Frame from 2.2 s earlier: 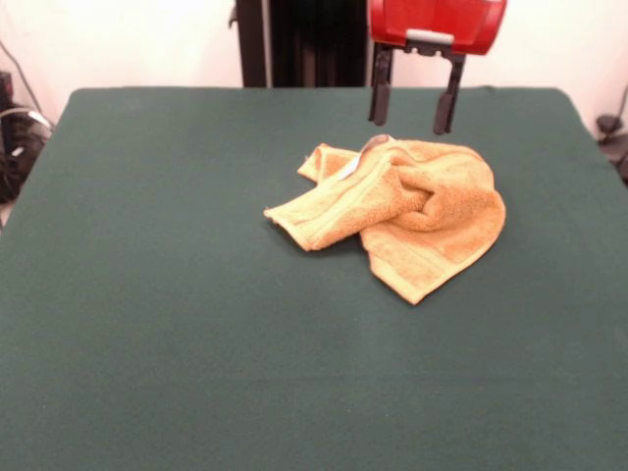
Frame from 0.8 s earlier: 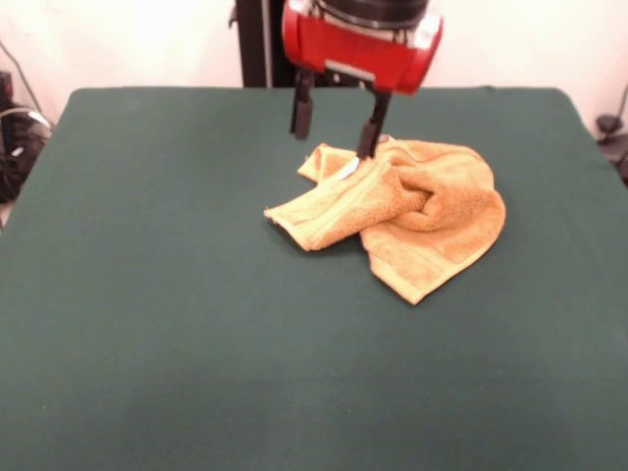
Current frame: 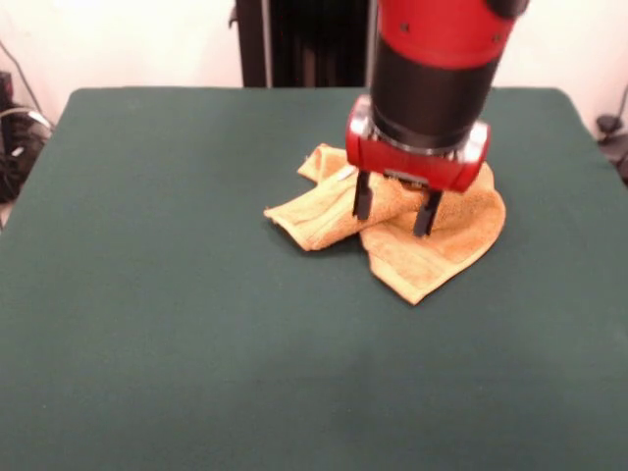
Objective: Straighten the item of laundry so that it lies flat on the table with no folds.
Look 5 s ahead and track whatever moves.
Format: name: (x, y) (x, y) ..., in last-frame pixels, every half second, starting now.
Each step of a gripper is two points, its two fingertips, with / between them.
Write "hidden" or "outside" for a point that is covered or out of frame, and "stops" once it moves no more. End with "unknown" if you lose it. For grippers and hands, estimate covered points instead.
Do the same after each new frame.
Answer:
gripper: (410, 234)/(366, 221) (397, 302)/(353, 288) (437, 300)/(392, 287) (500, 282)/(452, 268) (438, 295)/(396, 279) (437, 279)/(401, 263) (444, 261)/(413, 242) (443, 265)/(412, 246) (448, 279)/(416, 259) (447, 289)/(414, 269) (446, 294)/(413, 275)

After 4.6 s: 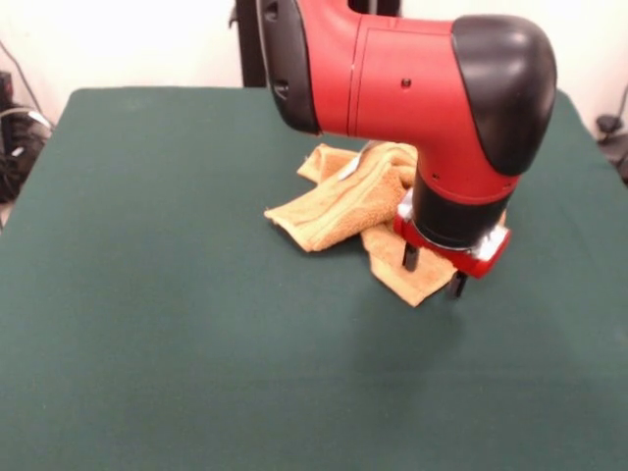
orange towel: (403, 209) (405, 210) (409, 216) (411, 219) (417, 228) (429, 243) (444, 264) (461, 291) (462, 300) (458, 300) (455, 300)
gripper: (446, 293)/(413, 273) (446, 294)/(413, 275) (436, 290)/(436, 290) (437, 290)/(437, 290) (445, 298)/(445, 298) (464, 318)/(464, 318) (483, 343)/(483, 343) (511, 380)/(511, 380) (514, 414)/(472, 394) (489, 404)/(444, 381) (474, 339)/(423, 312)

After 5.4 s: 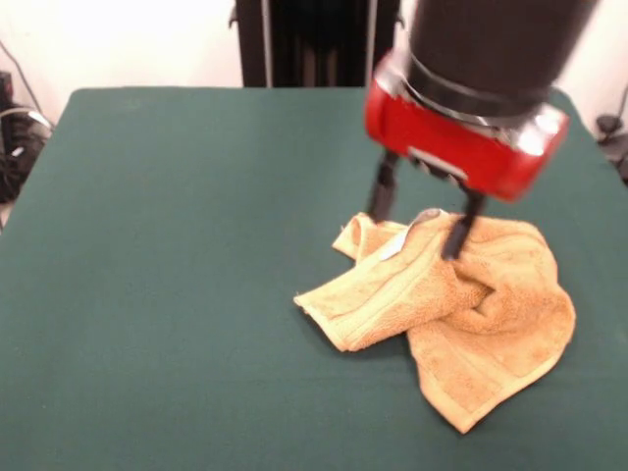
gripper: (443, 265)/(389, 235) (371, 189)/(328, 159) (325, 201)/(288, 172) (289, 230)/(255, 203) (333, 223)/(301, 197) (324, 233)/(292, 206) (296, 248)/(267, 221) (296, 278)/(268, 252) (308, 290)/(281, 265) (357, 292)/(329, 267) (362, 318)/(334, 294)

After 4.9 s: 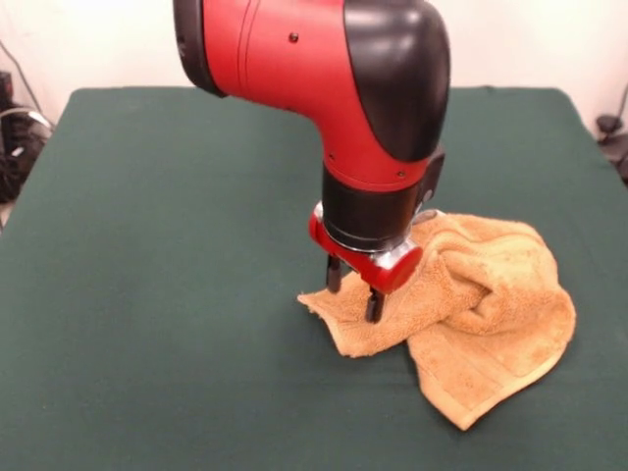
gripper: (362, 318)/(334, 294) (363, 316)/(335, 292) (364, 301)/(336, 276) (371, 273)/(343, 247) (368, 274)/(341, 249) (361, 274)/(334, 249) (350, 268)/(325, 244) (346, 274)/(321, 250) (343, 270)/(318, 246) (321, 247)/(297, 221) (300, 263)/(276, 237)

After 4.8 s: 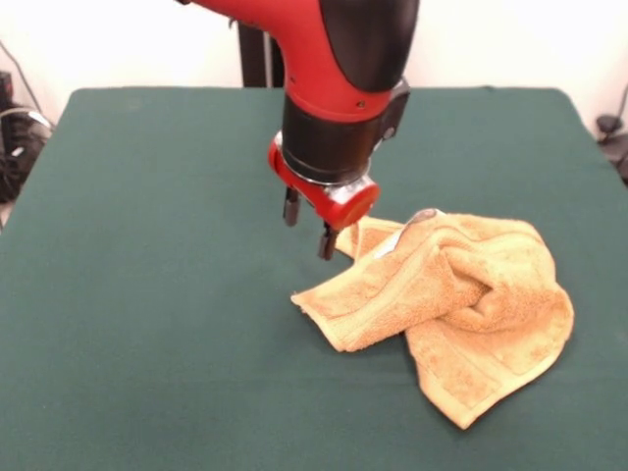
gripper: (314, 252)/(290, 226) (285, 277)/(263, 250) (290, 287)/(268, 261) (322, 285)/(297, 258) (346, 295)/(316, 267) (339, 302)/(310, 274) (338, 292)/(310, 264) (330, 282)/(306, 255) (326, 292)/(302, 266) stops

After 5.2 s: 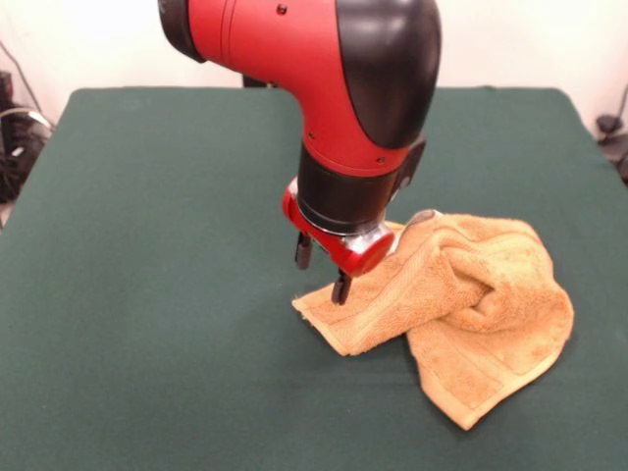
gripper: (328, 298)/(302, 271) (331, 305)/(305, 278) (333, 307)/(307, 281) (326, 308)/(316, 297) (324, 307)/(324, 307) (337, 288)/(337, 288) (390, 227)/(390, 227) (334, 256)/(305, 228) (256, 270)/(231, 241) (291, 294)/(264, 266) (346, 299)/(316, 272)

